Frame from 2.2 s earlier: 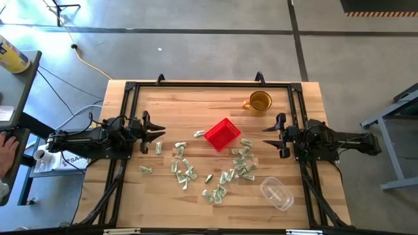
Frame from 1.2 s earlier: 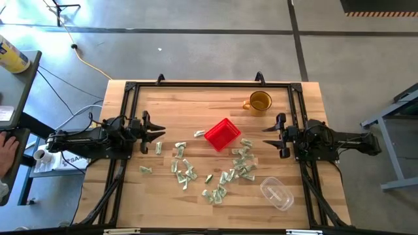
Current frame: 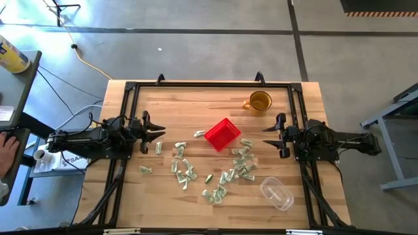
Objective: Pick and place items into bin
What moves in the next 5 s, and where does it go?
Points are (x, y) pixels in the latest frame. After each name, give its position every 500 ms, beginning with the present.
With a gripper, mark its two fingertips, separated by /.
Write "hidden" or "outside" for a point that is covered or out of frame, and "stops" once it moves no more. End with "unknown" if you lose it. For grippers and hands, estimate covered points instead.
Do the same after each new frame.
robot's left gripper: (166, 128)/(165, 134) (166, 128)/(165, 134) (166, 128)/(165, 134) (166, 128)/(165, 134) (166, 128)/(165, 134) (165, 128)/(165, 133) (158, 114)/(156, 115) (145, 100)/(142, 101) (143, 142)/(144, 147) (139, 167)/(139, 173) (148, 167)/(149, 179)
robot's right gripper: (263, 141)/(262, 132) (263, 141)/(262, 132) (263, 141)/(262, 132) (263, 141)/(262, 132) (263, 141)/(262, 132) (263, 140)/(262, 131) (277, 121)/(279, 111) (288, 93)/(288, 89) (266, 97)/(269, 95) (258, 108)/(261, 105) (259, 105)/(263, 102)

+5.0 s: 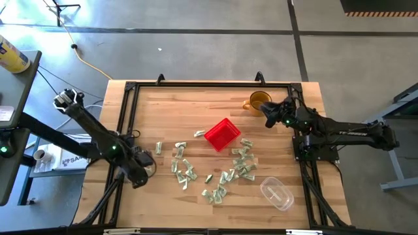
small pale green packet: (146, 170) (146, 170) (146, 169) hidden hidden hidden (219, 137) stops
robot's left gripper: (148, 167)/(149, 179) (146, 164)/(148, 176) (147, 164)/(149, 170) (157, 166)/(157, 167) (192, 134)/(192, 135) (219, 132)/(219, 134) (192, 127)/(195, 136) (161, 135)/(167, 138) (151, 143)/(162, 147) (156, 143)/(160, 145) (197, 122)/(198, 122)
robot's right gripper: (259, 105)/(263, 102) (260, 104)/(264, 102) (258, 106)/(263, 103) (257, 106)/(259, 104) (252, 113)/(253, 111) (250, 116)/(251, 114) (250, 117)/(252, 114) (244, 136)/(247, 133) (247, 142)/(250, 139) stops

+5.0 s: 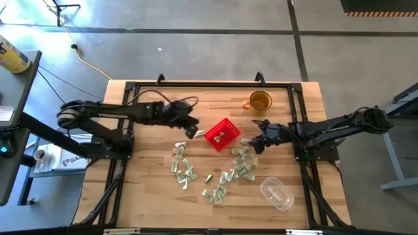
robot's left gripper: (197, 122)/(198, 122) (213, 130)/(217, 137) (192, 122)/(197, 130) (175, 121)/(181, 126) (172, 120)/(178, 126) (170, 121)/(175, 127) (167, 122)/(172, 129) (182, 131)/(185, 138) (194, 130)/(196, 138) (199, 131)/(200, 138) (201, 132)/(201, 133)
robot's right gripper: (247, 144)/(250, 140) (248, 150)/(252, 147) (246, 146)/(250, 142) (244, 143)/(248, 138) (243, 145)/(247, 139) (242, 141)/(242, 140) (224, 124)/(224, 124) (216, 139)/(221, 134) (235, 128)/(244, 120) stops

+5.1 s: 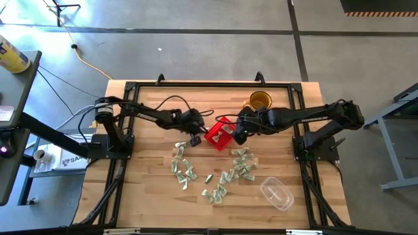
small pale green packet: (202, 130) (204, 114) (213, 128) (221, 142) stops
small pale green packet: (244, 150) (244, 150) (244, 150) (244, 150) (244, 150) (244, 150) (243, 150) (237, 147) (225, 138) hidden (221, 140)
robot's left gripper: (200, 131)/(200, 131) (202, 116)/(202, 117) (209, 129)/(210, 129) (217, 135)/(218, 141) (189, 128)/(192, 138) (174, 123)/(178, 130) (172, 125)/(176, 132) (172, 125)/(176, 131) (171, 126)/(174, 133) (170, 134)/(175, 139) (177, 140)/(182, 146)
robot's right gripper: (238, 128)/(247, 120) (238, 126)/(248, 117) (239, 122)/(248, 114) (240, 135)/(247, 125) (245, 155)/(250, 145) (244, 153)/(245, 142) (246, 154)/(246, 145) (245, 150)/(245, 149) (227, 133)/(227, 133) (224, 136)/(229, 129) (232, 139)/(238, 129)

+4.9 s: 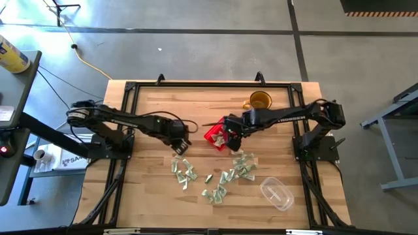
small pale green packet: (248, 157) (248, 157) (248, 157) (248, 157) (247, 157) (247, 157) (245, 158) (237, 153) (223, 132) stops
robot's left gripper: (175, 139)/(180, 144) (179, 142)/(182, 148) (187, 140)/(188, 141) (218, 139)/(219, 142) (207, 132)/(209, 142) (180, 130)/(183, 137) (165, 131)/(170, 137) (157, 138)/(161, 144) (165, 144)/(170, 148) (174, 151)/(182, 157) (183, 146)/(186, 148)
robot's right gripper: (232, 139)/(239, 129) (232, 140)/(239, 130) (232, 139)/(239, 130) (256, 140)/(264, 130) (253, 162)/(258, 151) (250, 161)/(252, 150) (247, 160)/(248, 152) (240, 148)/(240, 147) (225, 135)/(228, 131) (235, 141)/(243, 131) (239, 145)/(247, 135)

